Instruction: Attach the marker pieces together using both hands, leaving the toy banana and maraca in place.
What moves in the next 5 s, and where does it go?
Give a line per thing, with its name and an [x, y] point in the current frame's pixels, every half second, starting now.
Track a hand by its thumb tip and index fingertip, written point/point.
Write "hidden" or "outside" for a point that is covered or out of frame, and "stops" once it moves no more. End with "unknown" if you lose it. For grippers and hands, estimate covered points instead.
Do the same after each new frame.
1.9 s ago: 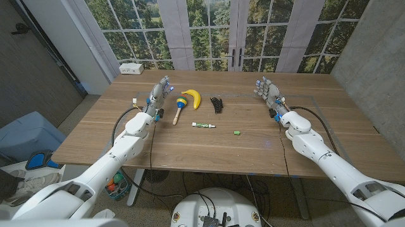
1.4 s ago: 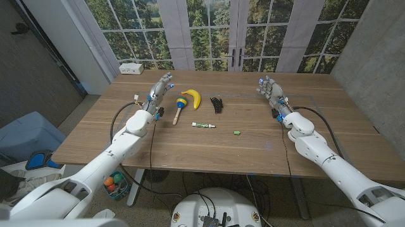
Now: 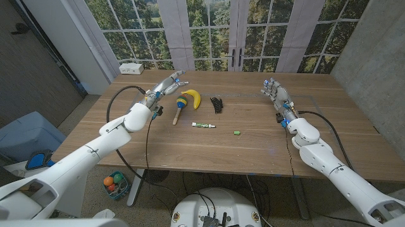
left robot hand: [188, 83]/[185, 72] [192, 88]/[191, 75] [195, 94]/[195, 79] [197, 99]/[198, 84] [197, 105]/[200, 89] [193, 110]/[199, 98] [192, 114]/[199, 103] [193, 117]/[199, 106] [194, 119]/[200, 109] [196, 122]/[200, 112] [197, 125]/[200, 115]
right robot hand: [261, 91]/[265, 81] [263, 92]/[267, 83] [265, 93]/[269, 84] [266, 93]/[270, 84] [268, 94]/[271, 85] [268, 94]/[272, 86] [268, 95]/[273, 86] [269, 96]/[273, 87] stops

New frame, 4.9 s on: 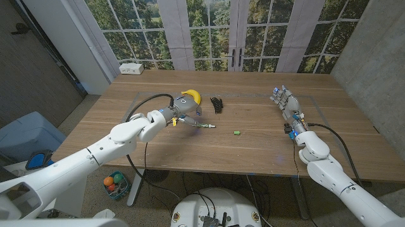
white and green marker: [204, 125] [204, 125] [204, 125] [204, 125] [204, 125] [204, 125] [203, 124] [201, 122] [201, 121] [199, 119] [198, 113]
left robot hand: [197, 125]/[201, 115] [197, 125]/[199, 117] [197, 126]/[198, 121] [197, 127]/[197, 123] [197, 128]/[198, 123] [197, 127]/[198, 122] [196, 125]/[198, 121] [194, 123]/[197, 120] [193, 123]/[196, 119] [193, 121]/[194, 117] [192, 117]/[193, 112]

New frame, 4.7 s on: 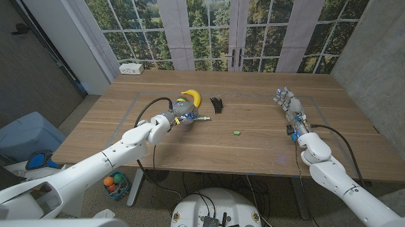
white and green marker: [199, 119] [198, 110] [197, 102] [198, 98] [199, 96] [197, 95] stops
left robot hand: [192, 121]/[194, 117] [191, 113]/[192, 109] [190, 106]/[190, 102] [191, 103]/[191, 98] [192, 102]/[192, 98] [192, 102]/[191, 97] [191, 101]/[190, 97] stops
right robot hand: [274, 99]/[278, 90] [273, 100]/[277, 90] [273, 100]/[275, 91] [271, 103]/[270, 94] [265, 102]/[267, 96] [263, 108]/[263, 100] [260, 114]/[258, 104] [254, 119]/[252, 109] [249, 124]/[248, 112] [245, 126]/[243, 116] [240, 129]/[239, 119]

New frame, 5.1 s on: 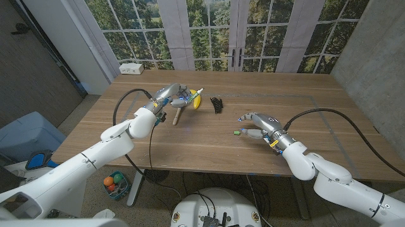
green marker cap: [237, 133] [237, 133] [237, 133] [237, 133] [237, 133] [237, 133] [238, 132] [240, 128] [244, 121] [247, 115] [247, 109]
right robot hand: [239, 130]/[238, 120] [236, 132]/[235, 123] [235, 133]/[235, 125] [237, 135]/[235, 128] [237, 136]/[235, 130] [237, 135]/[236, 131] [238, 134]/[237, 131] [241, 129]/[239, 126] [245, 123]/[243, 120] [249, 117]/[246, 113] [249, 112]/[247, 107]

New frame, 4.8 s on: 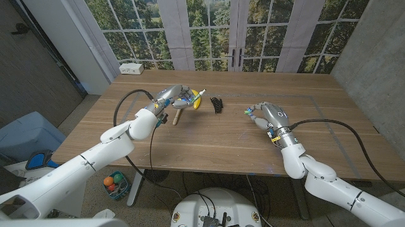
white and green marker: [197, 96] [198, 97] [201, 98] [204, 98] [206, 99] [208, 99] [210, 100] stops
green marker cap: [247, 112] [247, 106] [247, 101] [244, 98] [241, 95] [238, 92] [235, 90] [232, 90] [230, 90] stops
left robot hand: [192, 103]/[190, 99] [193, 104]/[192, 100] [195, 104]/[194, 100] [198, 104]/[197, 100] [201, 104]/[200, 101] [203, 105]/[202, 101] [205, 105]/[204, 102] stops
right robot hand: [249, 114]/[247, 110] [249, 108]/[247, 104] [248, 103]/[246, 99] [246, 100]/[244, 96] [242, 97]/[240, 93] [239, 94]/[237, 90] [237, 93]/[234, 88] [234, 92]/[231, 88] [232, 92]/[229, 88] stops

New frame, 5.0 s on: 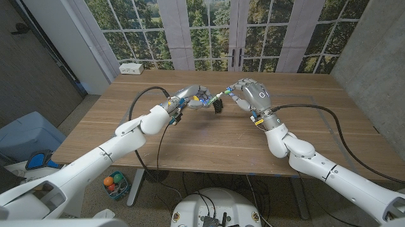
right robot hand: [229, 94]/[227, 90] [228, 94]/[226, 89] [228, 93]/[225, 89] [227, 94]/[224, 90] [226, 95]/[223, 91] [225, 96]/[222, 91] [221, 98]/[218, 87] [219, 100]/[219, 79] [217, 99]/[221, 79] [221, 90]/[221, 79] [226, 81]/[222, 74]

